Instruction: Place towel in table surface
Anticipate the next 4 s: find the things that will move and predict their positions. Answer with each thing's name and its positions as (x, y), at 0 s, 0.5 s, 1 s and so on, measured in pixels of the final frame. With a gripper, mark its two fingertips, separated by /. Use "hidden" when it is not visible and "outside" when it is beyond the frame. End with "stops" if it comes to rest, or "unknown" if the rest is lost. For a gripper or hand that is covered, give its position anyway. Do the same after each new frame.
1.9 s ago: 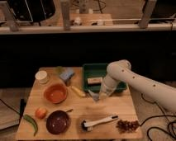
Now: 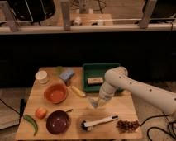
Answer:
small grey towel: (93, 103) (93, 104) (94, 105) (92, 106) (91, 107) (90, 108) (90, 107) (90, 106) (90, 105)
robot's right gripper: (99, 105)/(98, 104) (98, 105)/(98, 104) (99, 107)/(99, 105) (99, 109)/(98, 108) (95, 110)/(94, 109) (94, 108)/(93, 107) (94, 109)/(91, 104) (98, 112)/(89, 99) (99, 112)/(89, 97)

